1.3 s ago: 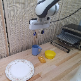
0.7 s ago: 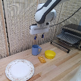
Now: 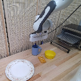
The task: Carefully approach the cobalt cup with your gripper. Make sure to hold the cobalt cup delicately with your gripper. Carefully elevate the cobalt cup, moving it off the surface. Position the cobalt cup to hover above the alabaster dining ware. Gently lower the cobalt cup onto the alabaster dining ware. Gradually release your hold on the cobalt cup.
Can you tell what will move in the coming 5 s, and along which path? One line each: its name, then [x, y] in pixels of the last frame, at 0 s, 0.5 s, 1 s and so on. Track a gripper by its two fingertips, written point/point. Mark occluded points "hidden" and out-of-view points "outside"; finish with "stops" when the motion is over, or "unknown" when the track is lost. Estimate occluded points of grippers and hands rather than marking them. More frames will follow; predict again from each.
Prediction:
blue mug: [36, 50] [36, 50] [36, 50] [36, 50] [36, 46] [32, 44] [28, 42] [24, 40] [19, 49] [19, 58] [21, 65]
gripper: [42, 44]/[36, 46] [40, 46]/[35, 48] [41, 49]/[36, 50] [39, 49]/[38, 50] [39, 45]/[39, 45] [40, 37]/[39, 38] [35, 34]/[35, 34] [28, 38]/[27, 38] [22, 46]/[22, 46] [23, 54]/[22, 54] [24, 62]/[24, 62]

